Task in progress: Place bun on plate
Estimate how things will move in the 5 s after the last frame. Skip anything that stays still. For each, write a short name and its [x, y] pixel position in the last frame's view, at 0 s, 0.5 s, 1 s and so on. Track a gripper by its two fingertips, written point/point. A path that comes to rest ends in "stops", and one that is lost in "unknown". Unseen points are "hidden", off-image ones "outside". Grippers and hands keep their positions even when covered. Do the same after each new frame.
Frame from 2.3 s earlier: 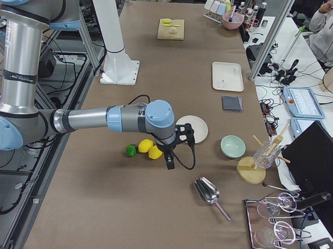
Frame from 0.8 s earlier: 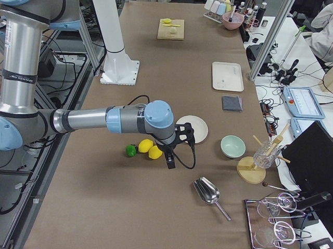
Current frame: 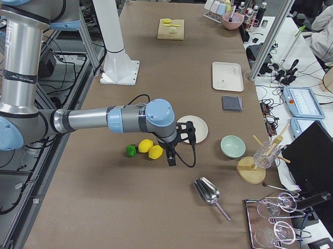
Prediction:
round cream plate: [191, 129] [191, 129] [191, 129] [191, 129] [191, 129] [191, 116] [191, 101] [190, 87] [180, 75] [173, 67] [173, 67]
left gripper: [173, 166]/[172, 163] [176, 155]/[176, 152] [179, 150]/[179, 148] [181, 150]/[182, 147] [184, 150]/[184, 147] [183, 135]/[184, 132] [182, 119]/[183, 116] [180, 102]/[181, 100] [170, 85]/[172, 83] [167, 75]/[169, 74] [179, 87]/[180, 85]

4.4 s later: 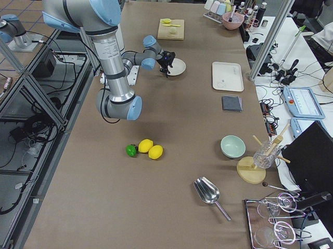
small pale bun: [173, 31] [173, 31] [173, 31] [173, 31] [173, 31] [173, 31] [174, 32] [179, 38] [177, 51] [174, 64] [175, 69]
left gripper: [164, 72]/[165, 71] [175, 84]/[176, 82] [187, 95]/[187, 93] [195, 108]/[195, 105] [194, 122]/[194, 119] [194, 123]/[194, 120] [193, 124]/[193, 121] [191, 127]/[191, 124] [188, 133]/[188, 130] [185, 139]/[184, 136] [182, 143]/[182, 140]
right gripper: outside outside outside [181, 24]/[180, 22] [176, 32]/[176, 30] [175, 32]/[174, 30] [175, 33]/[175, 31] [180, 39]/[180, 37] [178, 50]/[177, 49] [175, 63]/[174, 61] [175, 63]/[174, 61]

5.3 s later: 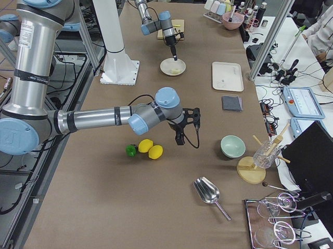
left gripper: [181, 145]/[181, 142] [174, 158]/[174, 155] [168, 170]/[168, 167] [164, 180]/[165, 176] [167, 181]/[167, 177] stops
right gripper: [176, 61]/[175, 59] [182, 41]/[182, 39] [189, 21]/[189, 19] [194, 6]/[194, 5] outside outside outside outside outside outside outside

